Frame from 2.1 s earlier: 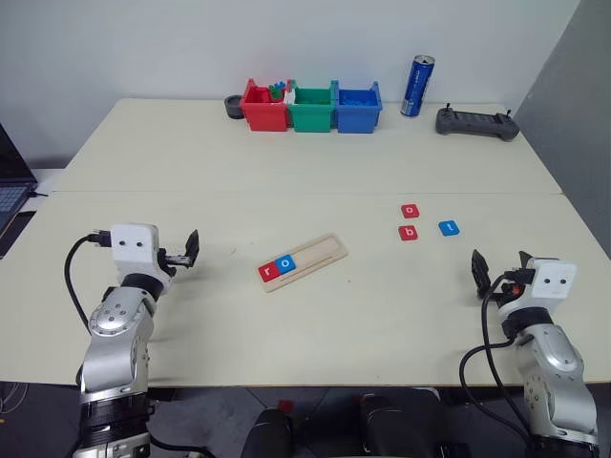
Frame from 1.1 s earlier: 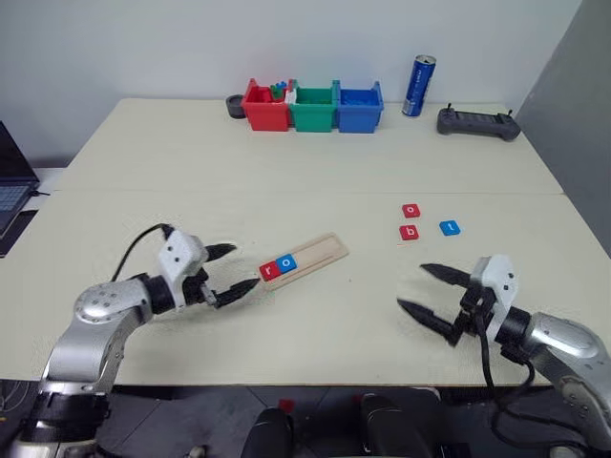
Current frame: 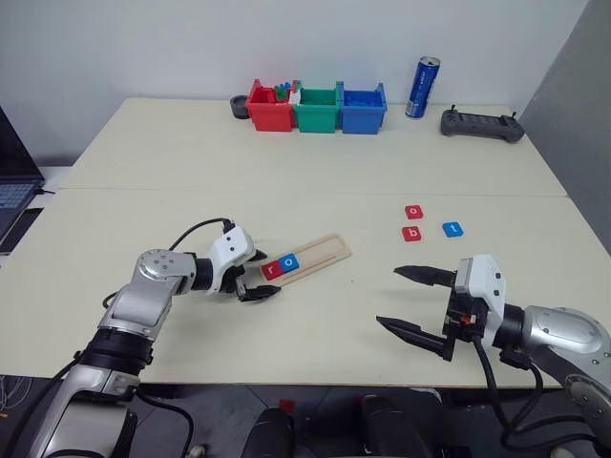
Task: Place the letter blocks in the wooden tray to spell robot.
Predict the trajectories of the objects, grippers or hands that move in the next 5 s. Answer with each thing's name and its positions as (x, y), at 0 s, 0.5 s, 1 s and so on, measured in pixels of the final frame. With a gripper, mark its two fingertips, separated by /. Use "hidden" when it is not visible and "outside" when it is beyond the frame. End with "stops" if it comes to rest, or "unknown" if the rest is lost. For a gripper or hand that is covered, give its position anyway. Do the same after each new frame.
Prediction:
wooden tray: (306, 262) (319, 275) (333, 291) (347, 306) (342, 305) stops
red letter r block: (272, 270) (283, 278) (295, 288) (307, 298) (304, 296) stops
blue letter o block: (288, 262) (300, 273) (313, 286) (327, 300) (323, 299) stops
left gripper: (267, 256)/(282, 288) (282, 264)/(290, 297) (298, 273)/(299, 309) (313, 281)/(307, 321) (303, 277)/(298, 317) (291, 264)/(294, 306) (292, 258)/(298, 300) (296, 249)/(305, 291) (297, 243)/(306, 284) (289, 251)/(297, 293) (281, 264)/(284, 308)
right gripper: (376, 317)/(393, 270) (386, 327)/(403, 279) (401, 340)/(416, 292) (415, 354)/(430, 304) (428, 303)/(453, 264) (432, 257)/(469, 232) (435, 243)/(476, 221) (436, 241)/(477, 220) (413, 234)/(448, 214) (383, 237)/(416, 218) (396, 239)/(416, 229)

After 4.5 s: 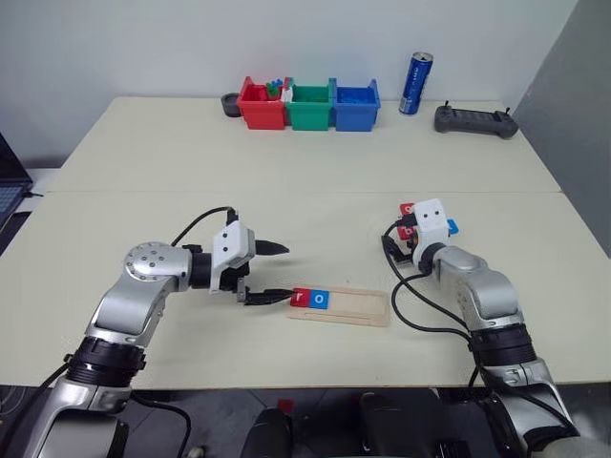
red letter b block: (407, 232) (406, 236) (421, 294) (424, 300) (425, 301) (426, 301) (411, 298) (355, 292) (348, 296) (341, 301) (339, 301)
left gripper: (289, 251)/(297, 293) (281, 264)/(284, 308) (291, 269)/(292, 314) (291, 269)/(293, 314) (291, 268)/(294, 312) (293, 268)/(295, 313) (277, 277)/(277, 322) (273, 280)/(273, 325) (275, 276)/(276, 322) (278, 273)/(280, 318) (279, 272)/(281, 317)
right gripper: (383, 237)/(416, 218) (396, 239)/(416, 229) (414, 302)/(430, 289) (415, 305)/(429, 282) (413, 304)/(427, 266) (418, 319)/(420, 283) (410, 308)/(411, 287) (351, 302)/(356, 281) (344, 308)/(349, 284) (337, 314)/(342, 286) (337, 315)/(345, 287)

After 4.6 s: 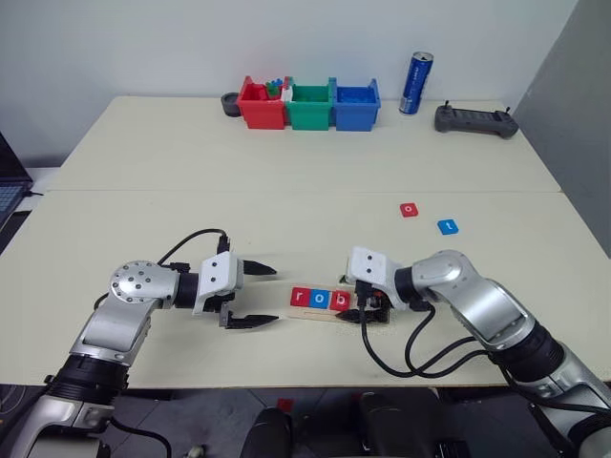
red letter o block: (409, 210) (408, 209) (408, 209) (408, 209) (408, 209) (408, 209) (407, 209) (402, 210) (400, 225) (409, 262) (417, 299)
left gripper: (278, 273)/(280, 318) (279, 272)/(281, 317) (280, 272)/(282, 317) (280, 272)/(282, 316) (282, 270)/(284, 314) (280, 268)/(284, 312) (279, 266)/(284, 310) (277, 266)/(284, 310) (273, 267)/(280, 311) (276, 260)/(283, 305) (279, 254)/(285, 299)
right gripper: (335, 316)/(341, 280) (337, 315)/(347, 289) (338, 314)/(351, 296) (334, 309)/(348, 293) (338, 293)/(356, 279) (366, 248)/(391, 233) (389, 212)/(419, 197) (393, 214)/(412, 204) (394, 232)/(410, 219) (402, 269)/(418, 256) (411, 305)/(427, 293)

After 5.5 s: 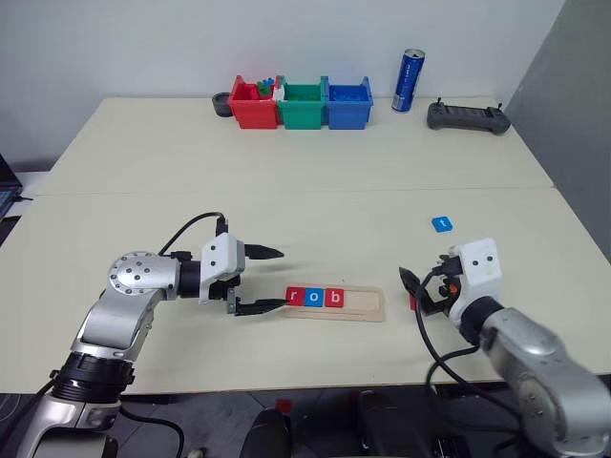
red letter o block: (419, 301) (419, 301) (418, 298) (382, 296) (361, 298) (357, 299) (357, 299) (358, 300) (354, 299) (346, 299) (344, 298)
left gripper: (284, 255)/(289, 301) (286, 264)/(287, 312) (278, 275)/(275, 323) (281, 272)/(276, 321) (284, 270)/(278, 319) stops
right gripper: (399, 267)/(440, 256) (413, 324)/(425, 286) (412, 306)/(418, 287) (378, 306)/(382, 286) (357, 308)/(361, 287) (353, 309)/(356, 288) (356, 305)/(359, 281) (363, 300)/(366, 277) (367, 298)/(377, 289) (362, 288)/(374, 278) (395, 247)/(416, 229)

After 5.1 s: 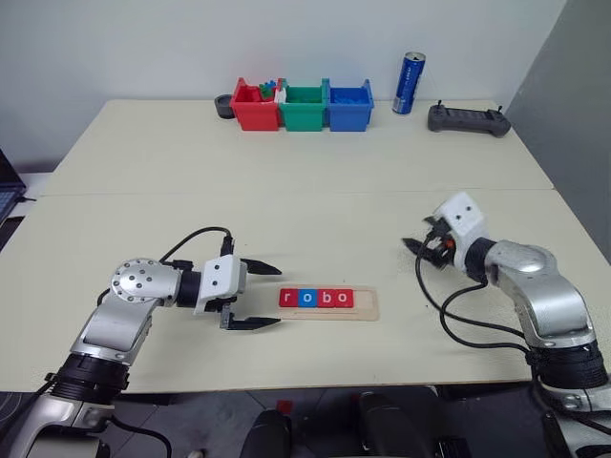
blue letter t block: hidden (440, 225) (436, 251) (423, 295) (416, 301) (417, 302) (409, 297) (390, 293) (370, 296) (364, 299) (363, 300)
right gripper: (402, 239)/(424, 219) (424, 228)/(449, 214) (427, 256)/(445, 245) (412, 300)/(432, 283) (404, 298)/(430, 273) (406, 307)/(423, 274) (402, 310)/(410, 281) (387, 305)/(391, 283) (368, 307)/(370, 285) (362, 309)/(364, 288) (358, 314)/(360, 277)

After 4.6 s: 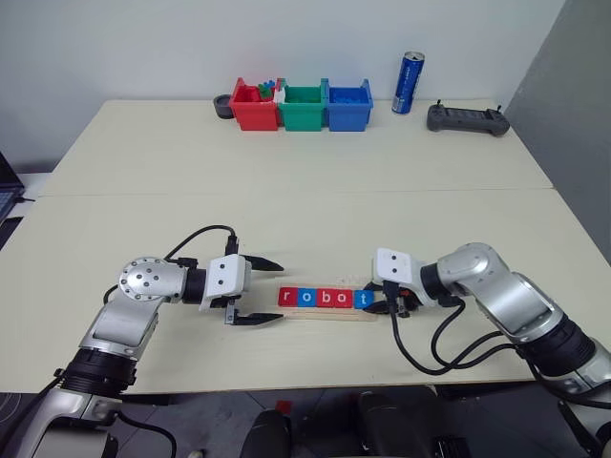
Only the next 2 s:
left gripper: (284, 269)/(284, 316) (284, 267)/(284, 314) (284, 272)/(284, 319) (275, 268)/(279, 314) (265, 262)/(272, 308)
right gripper: (362, 309)/(364, 288) (357, 315)/(359, 274) (375, 306)/(376, 298) (386, 312)/(387, 280) (395, 317)/(396, 267)

